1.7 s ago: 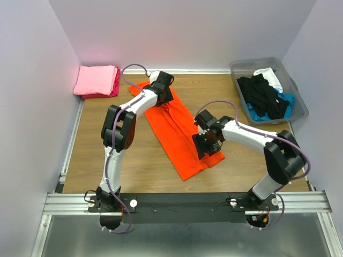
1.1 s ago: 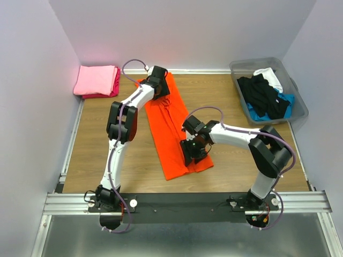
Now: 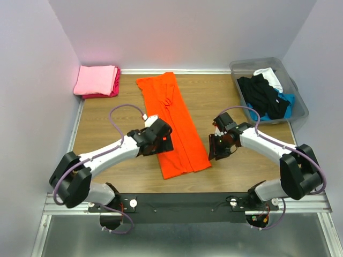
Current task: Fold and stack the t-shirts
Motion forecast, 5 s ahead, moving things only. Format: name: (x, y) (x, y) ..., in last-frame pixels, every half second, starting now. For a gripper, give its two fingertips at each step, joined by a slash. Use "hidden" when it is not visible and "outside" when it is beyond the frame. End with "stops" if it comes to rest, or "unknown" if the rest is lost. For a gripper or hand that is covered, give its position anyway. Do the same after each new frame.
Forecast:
orange t-shirt: (173, 127) (173, 127) (173, 127) (173, 127) (173, 127) (169, 120) (166, 112) (164, 109) stops
robot's left gripper: (154, 151)/(170, 148) (156, 171)/(172, 166) (156, 177)/(169, 173) (159, 179)/(167, 177) (167, 179)/(167, 179) (164, 169)/(164, 169) (148, 130)/(148, 130) (146, 117)/(146, 117) (144, 112)/(144, 112) (144, 117)/(144, 117) (140, 108)/(153, 105)
robot's right gripper: (209, 159)/(215, 159) (208, 163)/(213, 163) (210, 164)/(210, 164) (209, 164)/(209, 164) (209, 164)/(209, 164) (202, 150)/(202, 150) (188, 119)/(188, 119) (185, 112)/(185, 112) (184, 110)/(184, 110) (184, 112)/(184, 112) (179, 110)/(182, 110)

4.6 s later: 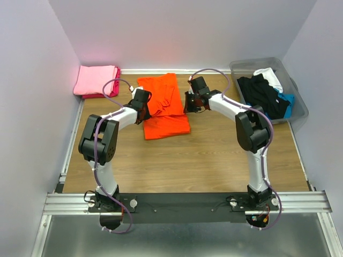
orange t-shirt: (164, 107) (164, 107) (164, 107) (164, 108) (163, 108) (163, 108) (163, 107) (162, 105) (162, 105) (165, 109) (168, 115)
robot's left gripper: (143, 117)/(146, 116) (147, 108)/(157, 106) (161, 131)/(161, 131) (161, 131)/(161, 131) (155, 124)/(157, 123) (154, 119)/(156, 118) (150, 113)/(152, 113) (136, 99)/(148, 96) (142, 124)/(148, 123) (147, 130)/(150, 129) (145, 144)/(152, 141)
robot's right gripper: (184, 112)/(184, 112) (175, 110)/(179, 110) (172, 119)/(173, 119) (171, 108)/(172, 108) (177, 100)/(179, 100) (189, 116)/(191, 115) (193, 119)/(195, 119) (186, 122)/(188, 122) (173, 126)/(175, 126) (181, 131)/(182, 131) (187, 136)/(189, 137)

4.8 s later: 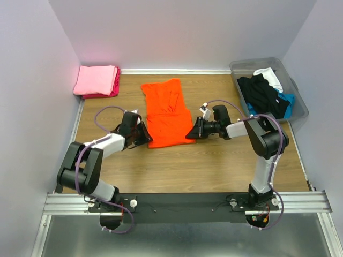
orange t-shirt: (168, 115) (167, 115) (167, 116) (166, 116) (166, 116) (166, 116) (166, 117) (169, 119) (175, 122) stops
robot's left gripper: (149, 141)/(152, 140) (138, 136)/(151, 131) (125, 132)/(140, 126) (117, 129)/(132, 122) (116, 130)/(132, 124) (128, 129)/(143, 125) (156, 138)/(156, 138) (156, 149)/(156, 149) (151, 153)/(152, 153) (149, 153)/(163, 149) (148, 153)/(163, 148)
robot's right gripper: (186, 137)/(187, 137) (175, 132)/(177, 132) (169, 143)/(170, 144) (156, 134)/(158, 135) (147, 149)/(149, 149) (159, 134)/(161, 134) (185, 139)/(187, 140) (193, 145)/(194, 146) (199, 148)/(201, 149) (203, 141)/(211, 142) (200, 150)/(208, 150)

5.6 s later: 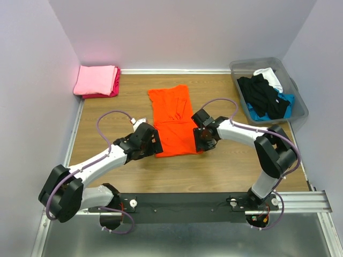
orange t-shirt: (175, 122) (174, 122) (174, 122) (174, 122) (175, 122) (176, 123) (181, 136) (182, 139) (180, 132) (179, 126) (181, 124)
robot's left gripper: (146, 153)/(161, 149) (146, 152)/(161, 149) (147, 155)/(160, 153) (153, 153)/(163, 152) (156, 153)/(163, 153) (163, 153)/(163, 153) (167, 175)/(167, 175) (164, 149)/(164, 149) (159, 124)/(159, 124) (160, 120)/(160, 120) (151, 114)/(164, 113)
robot's right gripper: (197, 151)/(205, 150) (198, 152)/(198, 152) (198, 152)/(198, 152) (198, 151)/(198, 151) (198, 151)/(198, 151) (198, 152)/(198, 152) (210, 173)/(210, 173) (210, 147)/(210, 147) (203, 120)/(203, 120) (200, 117)/(200, 117) (201, 114)/(204, 113)

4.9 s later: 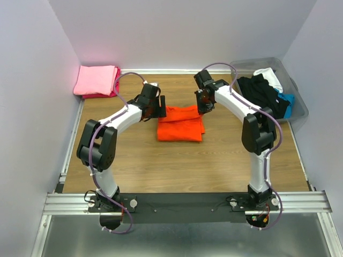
robot's left gripper: (152, 115)/(164, 114) (153, 111)/(162, 110) (163, 120)/(167, 120) (164, 105)/(173, 107) (162, 104)/(168, 105) (169, 113)/(172, 113) (167, 107)/(169, 107) (164, 101)/(172, 100) (169, 124)/(172, 124) (164, 135)/(169, 134) (149, 119)/(163, 118)
robot's right gripper: (200, 113)/(203, 113) (196, 106)/(198, 106) (187, 120)/(189, 120) (193, 114)/(195, 115) (188, 108)/(190, 108) (187, 110)/(188, 110) (193, 108)/(194, 109) (195, 100)/(196, 101) (187, 124)/(189, 125) (195, 127)/(196, 129) (174, 129)/(175, 130)

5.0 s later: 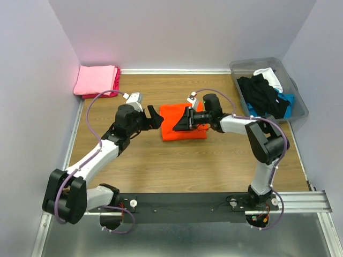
robot's left gripper: (149, 119)/(163, 118) (144, 123)/(158, 123) (145, 126)/(159, 126) (144, 127)/(158, 125) (130, 131)/(145, 125) (122, 133)/(136, 126) (123, 134)/(137, 127) (136, 132)/(149, 126) (153, 127)/(163, 119) (166, 125)/(173, 117) (171, 124)/(173, 121)
robot's right gripper: (174, 129)/(175, 130) (173, 134)/(175, 135) (191, 131)/(193, 132) (193, 129)/(195, 130) (169, 124)/(175, 122) (158, 143)/(166, 136) (163, 142)/(168, 138) (170, 138)/(170, 138) (171, 130)/(171, 130) (169, 130)/(169, 130) (167, 128)/(167, 128)

